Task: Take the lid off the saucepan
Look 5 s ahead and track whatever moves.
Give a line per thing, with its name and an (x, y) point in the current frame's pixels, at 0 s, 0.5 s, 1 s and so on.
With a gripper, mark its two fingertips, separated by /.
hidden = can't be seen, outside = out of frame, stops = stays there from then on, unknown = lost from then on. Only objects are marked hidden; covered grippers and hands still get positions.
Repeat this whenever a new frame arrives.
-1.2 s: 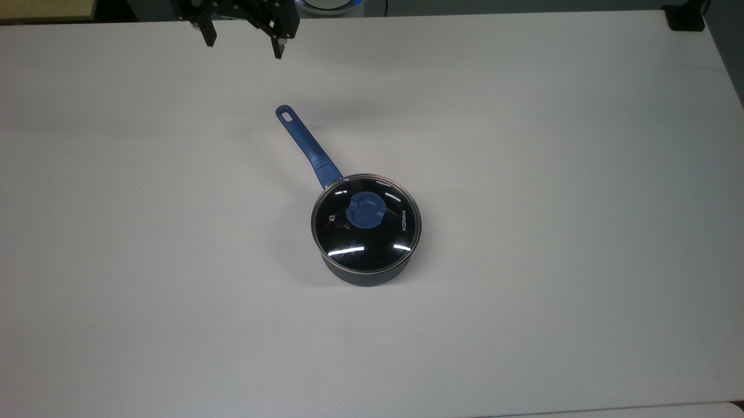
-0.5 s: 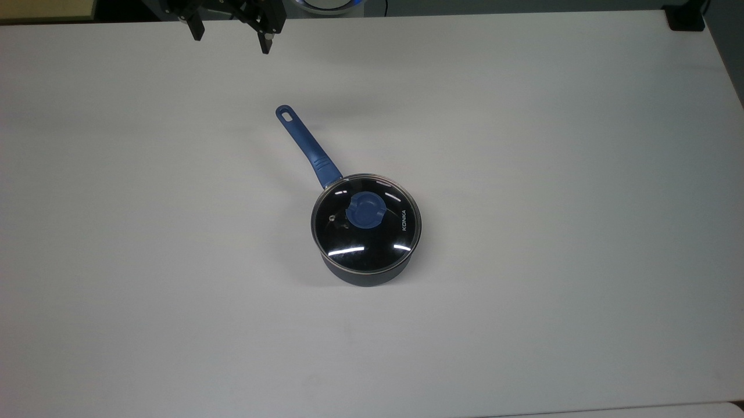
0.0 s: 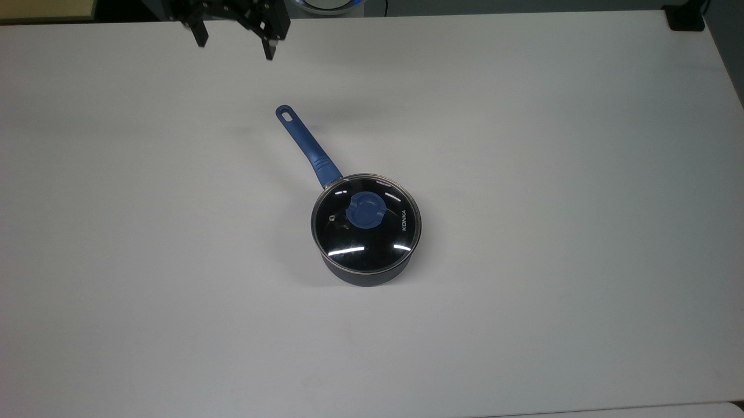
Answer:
glass lid with blue knob: (366, 223) (366, 223) (366, 223) (366, 223) (366, 223) (365, 222) (365, 222) (350, 200) (215, 176) (172, 193) (174, 220)
black two-finger gripper: (202, 46)/(270, 59) (252, 115)/(316, 133) (298, 177)/(356, 203) (329, 196)/(390, 218) (340, 204)/(395, 221) (346, 206)/(385, 218) (346, 206)/(385, 218) (329, 177)/(371, 189) (186, 157)/(226, 174) (142, 178)/(178, 196) (148, 208)/(181, 224)

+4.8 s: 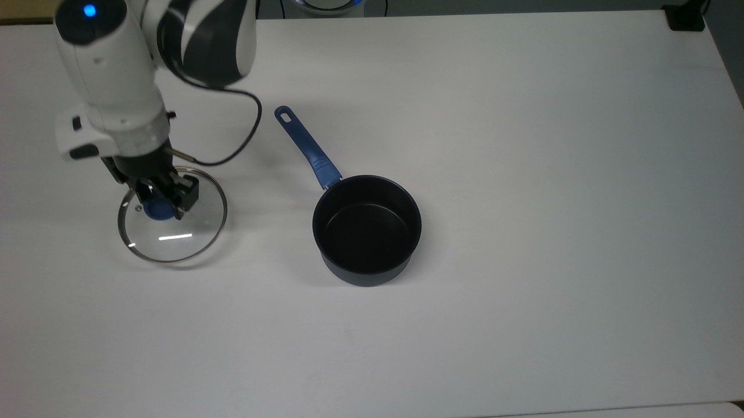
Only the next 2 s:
glass lid with blue knob: (172, 214) (179, 232) stops
black two-finger gripper: (145, 202)/(179, 218) (152, 219)/(186, 236) (137, 207)/(188, 232) (161, 127)/(220, 150) (229, 45)/(296, 59)

